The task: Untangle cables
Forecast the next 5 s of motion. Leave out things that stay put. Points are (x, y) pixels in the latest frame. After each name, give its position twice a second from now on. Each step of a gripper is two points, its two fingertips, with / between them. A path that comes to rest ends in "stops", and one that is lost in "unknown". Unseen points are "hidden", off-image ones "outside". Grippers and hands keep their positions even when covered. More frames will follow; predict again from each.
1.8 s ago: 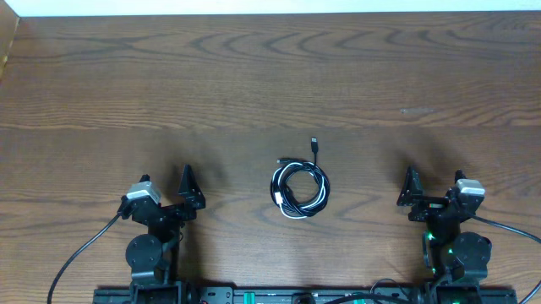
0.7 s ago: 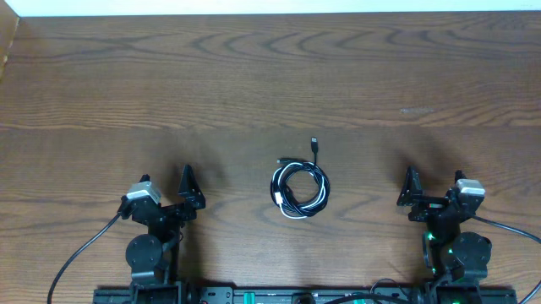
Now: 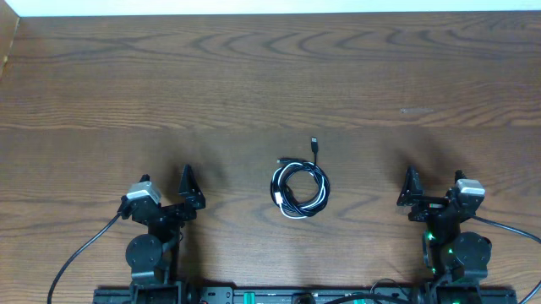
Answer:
robot's left gripper: (148, 177)/(187, 168) (152, 176)/(190, 168) (175, 181)/(213, 179) (181, 183)/(221, 182) (184, 200)/(225, 202) (182, 207)/(223, 207) (182, 210)/(223, 210) stops
robot's right gripper: (410, 167)/(454, 172) (399, 166)/(439, 164) (384, 168)/(421, 155) (339, 192)/(368, 177) (306, 224)/(333, 199) (282, 202)/(298, 183) (289, 205)/(296, 197) (290, 203)/(296, 197) (286, 204)/(293, 197) stops

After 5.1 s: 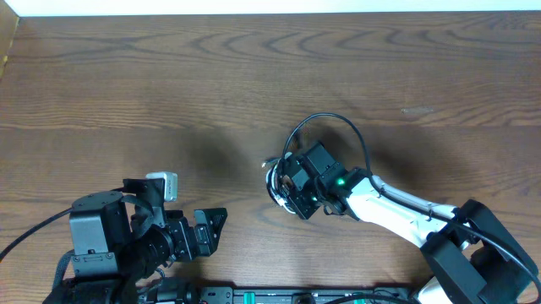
black cable: (293, 182) (283, 165) (273, 149) (264, 139) (258, 155) (267, 164) (296, 163) (368, 179) (403, 183) (393, 187) (389, 187)
white cable: (292, 187) (280, 173) (269, 159) (260, 151) (256, 160) (263, 167) (288, 172) (369, 187) (403, 183) (391, 186) (386, 187)
robot's left gripper: (183, 213)/(224, 212) (183, 219)/(225, 219) (189, 216)/(226, 220) (202, 176)/(235, 185) (209, 162)/(239, 166) (245, 168)/(252, 169) (235, 168)/(242, 168) (233, 171)/(240, 172) (268, 192)/(280, 199) (245, 193)/(265, 201) (239, 192)/(260, 199)
robot's right gripper: (289, 199)/(289, 199) (274, 191)/(274, 191) (264, 156)/(264, 156) (272, 161)/(272, 161) (255, 190)/(255, 190) (267, 180)/(267, 180) (384, 145)/(384, 145) (444, 150)/(460, 152) (311, 158)/(357, 137) (388, 144)/(429, 170) (405, 149)/(422, 189)

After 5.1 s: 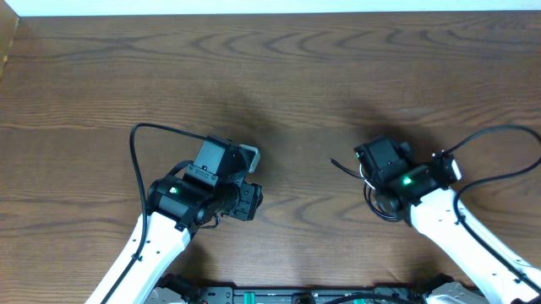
black cable: (389, 187) (378, 156) (331, 160) (313, 171) (313, 160) (311, 155) (311, 155) (310, 153) (295, 142) (300, 153) (284, 178)
white cable: (386, 187) (381, 155) (322, 161) (304, 174) (306, 169) (304, 165) (304, 165) (303, 163) (289, 155) (297, 166) (282, 191)
robot's left gripper: (239, 192)/(260, 199) (239, 192)/(261, 199) (239, 194)/(261, 201) (248, 186)/(269, 193) (249, 187)/(270, 194) (249, 189)/(270, 196) (249, 190)/(270, 198) (248, 190)/(270, 198) (248, 191)/(270, 199) (263, 166)/(288, 177) (270, 152)/(296, 166)
robot's right gripper: (402, 153)/(418, 193) (387, 152)/(387, 152) (295, 139)/(295, 139) (332, 192)/(368, 188) (319, 146)/(354, 147) (315, 163)/(329, 158) (316, 155)/(321, 154) (313, 159)/(313, 159) (300, 142)/(300, 142) (309, 144)/(309, 144) (291, 170)/(291, 170)

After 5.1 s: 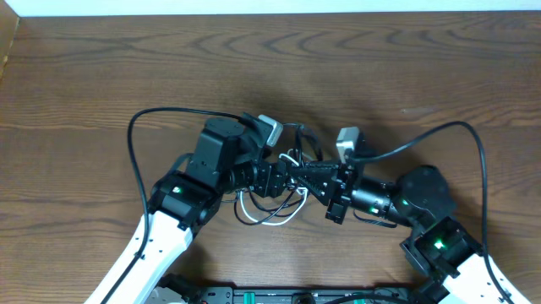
black cable: (281, 182) (305, 195) (328, 195) (365, 176) (407, 194) (418, 198) (418, 197) (380, 185) (320, 170) (304, 168) (304, 170)
white cable: (279, 194) (316, 177) (360, 166) (397, 177) (429, 204) (438, 211) (437, 212) (402, 201) (346, 182) (328, 177) (324, 176)
robot's left gripper: (271, 152)/(298, 167) (289, 176)/(313, 189) (288, 179)/(314, 193) (273, 182)/(301, 196) (295, 180)/(322, 198) (278, 174)/(309, 201) (251, 187)/(286, 214) (250, 188)/(285, 215) (249, 191)/(284, 218) (248, 193)/(283, 220) (246, 196)/(282, 222)
robot's right gripper: (292, 170)/(292, 170) (333, 171)/(333, 171) (391, 137)/(391, 137) (496, 124)/(496, 124) (440, 117)/(482, 136) (429, 160)/(455, 196) (412, 168)/(442, 192) (369, 148)/(369, 148) (306, 156)/(301, 140) (297, 153)/(318, 162) (328, 164)/(360, 177)

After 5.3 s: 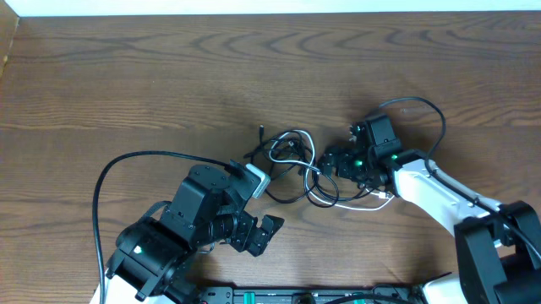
black cable: (304, 171) (304, 171) (304, 171) (305, 171) (306, 171) (306, 171) (309, 172) (314, 186) (320, 204) (321, 206) (322, 208)
white cable: (321, 176) (321, 176) (321, 176) (321, 176) (320, 176) (320, 176) (333, 165) (333, 167) (341, 178) (337, 182) (334, 185)
robot's left gripper: (246, 196)/(282, 222) (245, 199)/(280, 225) (245, 199)/(280, 225) (245, 199)/(280, 225) (245, 199)/(280, 225) (245, 199)/(280, 225) (245, 199)/(280, 225) (258, 187)/(293, 210) (284, 176)/(315, 198) (277, 183)/(308, 201) (275, 182)/(307, 199)
robot's right gripper: (318, 162)/(351, 171) (314, 146)/(338, 142) (319, 155)/(333, 150) (306, 148)/(319, 142) (307, 151)/(315, 147) (310, 149)/(310, 149) (324, 110)/(324, 110) (358, 127)/(358, 127) (370, 146)/(370, 146) (411, 164)/(411, 164) (387, 130)/(396, 123)

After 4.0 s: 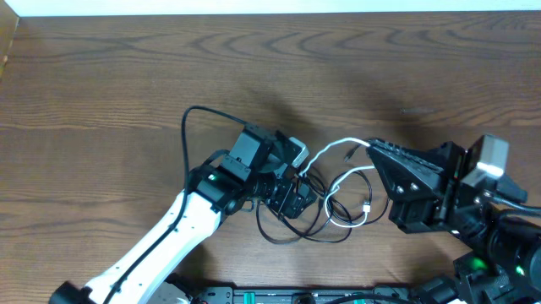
white cable: (341, 178) (337, 182) (334, 185) (328, 194) (318, 210) (308, 225) (304, 231) (293, 225) (291, 210) (318, 200) (347, 191)
robot's left gripper: (284, 176)/(315, 198) (277, 183)/(308, 201) (275, 182)/(307, 199) (253, 154)/(291, 183) (237, 169)/(276, 203) (237, 170)/(276, 205) (237, 171)/(276, 206) (235, 178)/(274, 211) (231, 195)/(268, 225) (212, 198)/(254, 218) (212, 196)/(254, 214)
robot's right gripper: (370, 146)/(370, 146) (411, 164)/(411, 164) (387, 130)/(396, 123) (349, 143)/(383, 139) (288, 205)/(310, 177) (277, 203)/(291, 163) (261, 209)/(266, 182) (264, 163)/(264, 163) (297, 118)/(297, 118) (343, 90)/(343, 90) (469, 111)/(469, 111)

